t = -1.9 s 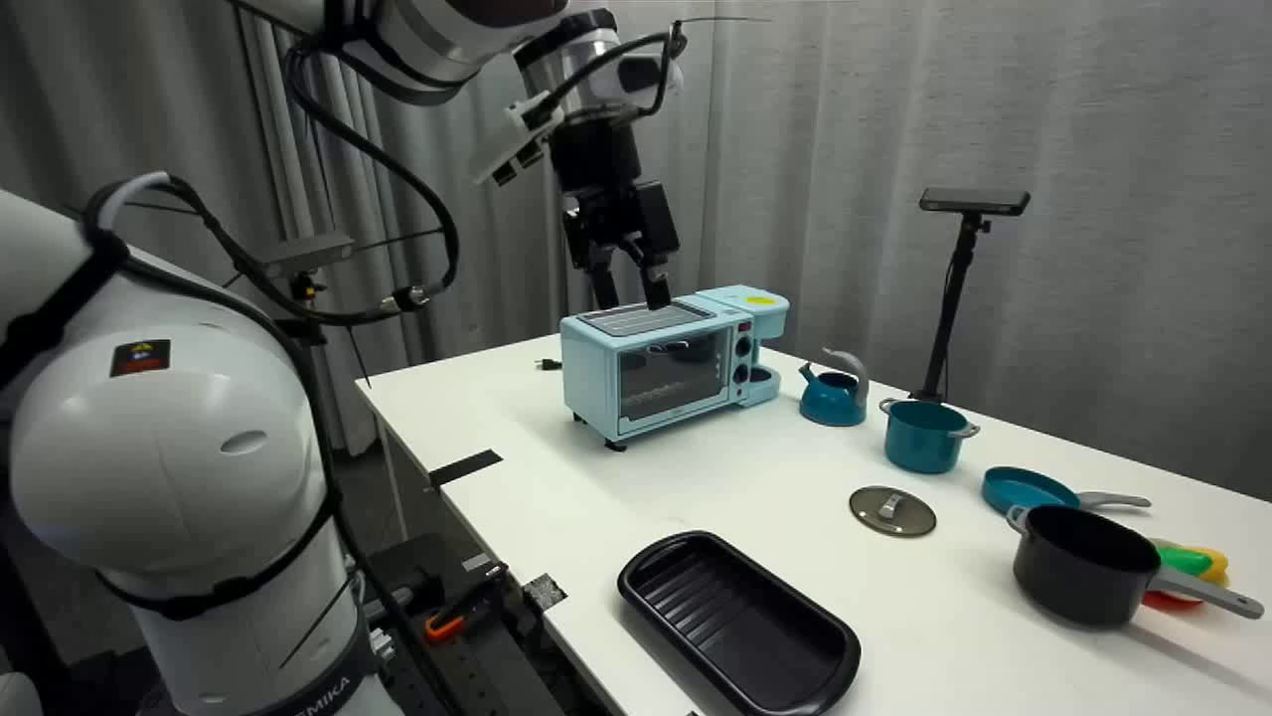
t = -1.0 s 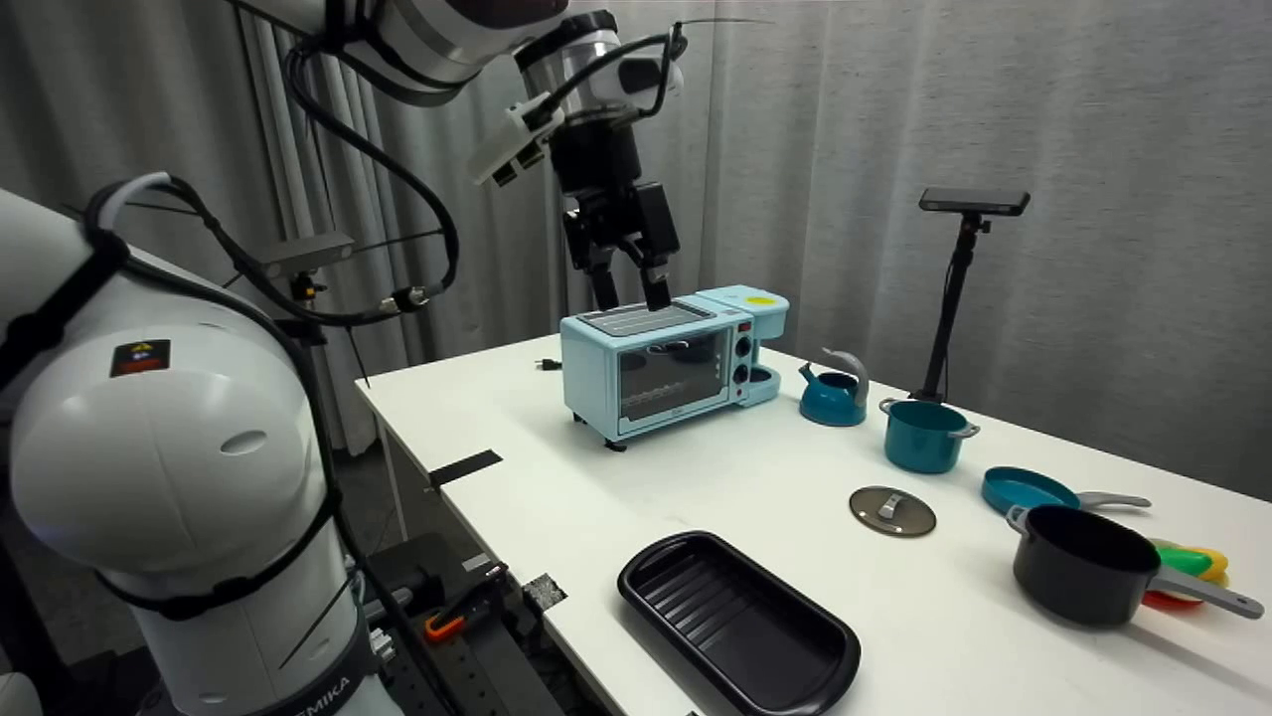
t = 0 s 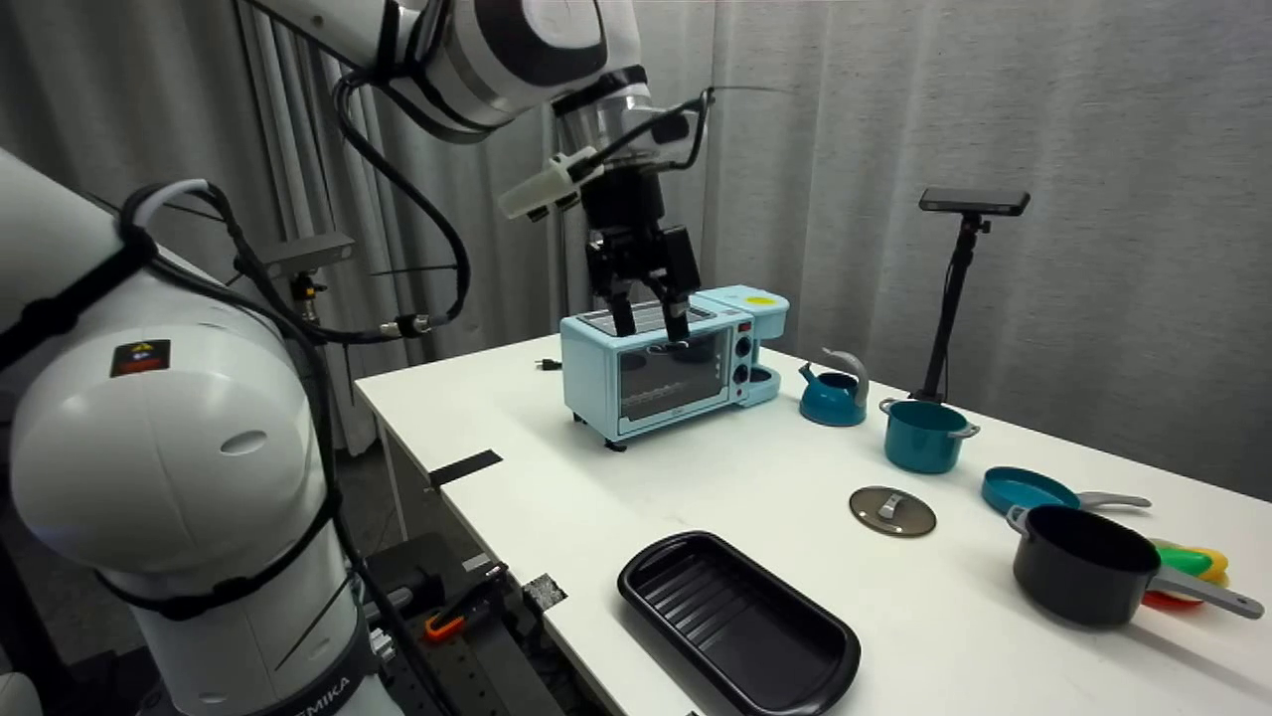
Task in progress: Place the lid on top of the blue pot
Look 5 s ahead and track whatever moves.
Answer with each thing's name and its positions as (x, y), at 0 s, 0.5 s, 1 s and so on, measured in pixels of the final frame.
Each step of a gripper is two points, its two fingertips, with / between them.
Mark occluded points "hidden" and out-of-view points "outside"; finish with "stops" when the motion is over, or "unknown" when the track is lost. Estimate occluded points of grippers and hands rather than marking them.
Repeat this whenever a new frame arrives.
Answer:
gripper: (680, 336)/(631, 333) (725, 387)/(670, 377) (796, 420)/(733, 405) (831, 451)/(768, 432) (821, 457)/(762, 435) (821, 457)/(762, 434) (904, 459)/(831, 434) (939, 460)/(861, 434) (940, 459)/(862, 433) (939, 459)/(861, 433) (928, 461)/(855, 437)

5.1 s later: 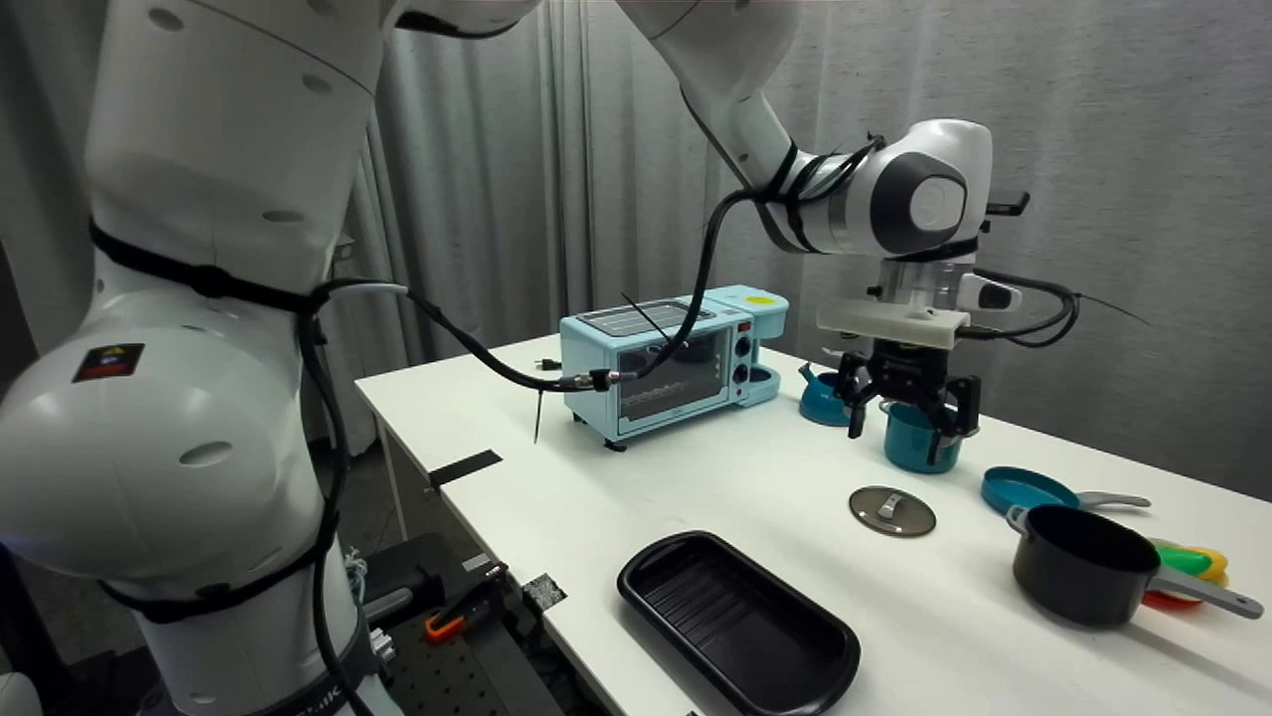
round glass pot lid: (892, 511) (892, 511) (892, 511) (892, 511) (892, 511) (895, 512) (904, 516) (905, 505) (915, 484) (946, 436) (934, 415)
gripper: (932, 463)/(859, 439) (929, 476)/(861, 452) (939, 478)/(873, 455) (929, 497)/(866, 474) (917, 514)/(859, 490) (917, 510)/(891, 499) (912, 511)/(903, 506) (906, 508)/(897, 503) (927, 479)/(918, 475) (959, 426)/(949, 422) (934, 399)/(925, 396)

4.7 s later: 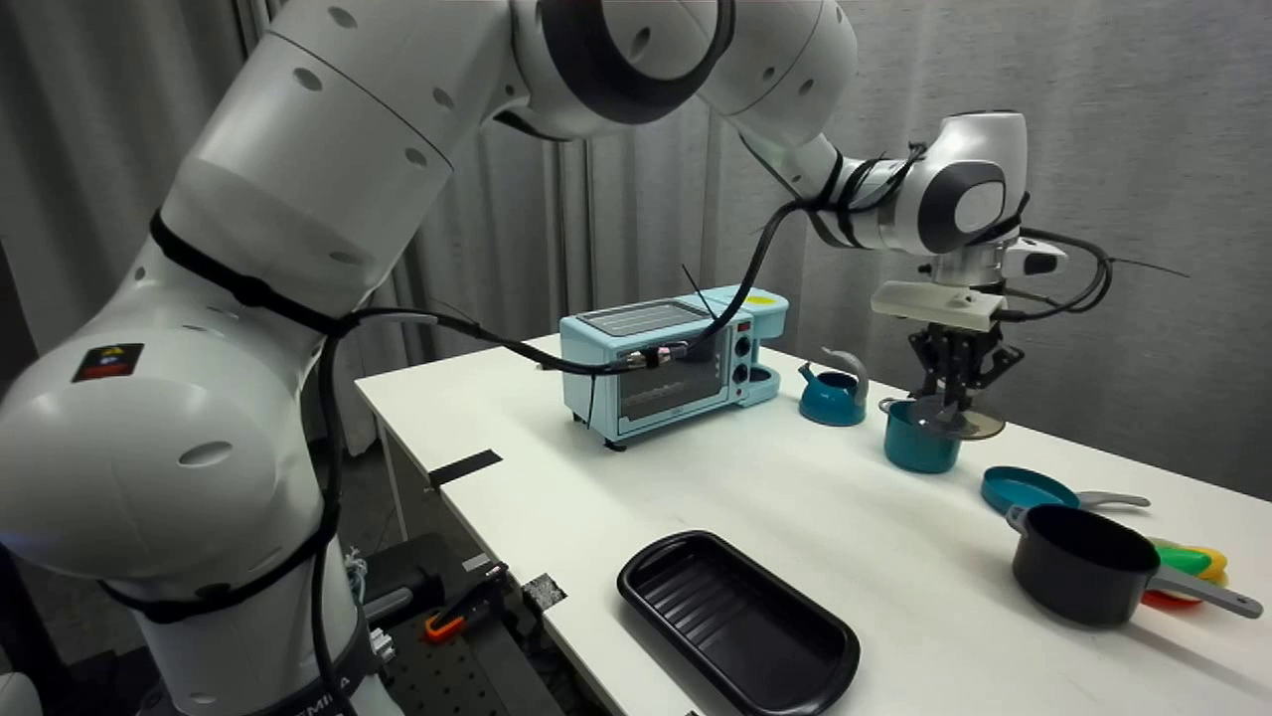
round glass pot lid: (956, 420) (924, 412) (910, 405) (923, 400) (937, 394) (936, 400) (926, 414) stops
gripper: (964, 409)/(954, 406) (920, 399)/(911, 396) (914, 401)/(906, 398) (930, 390)/(921, 387) (954, 377)/(946, 374) (936, 402)/(928, 399) (931, 407)/(923, 404) (939, 407)/(921, 400) (957, 403)/(911, 387) (968, 397)/(916, 379) (1010, 370)/(952, 353)

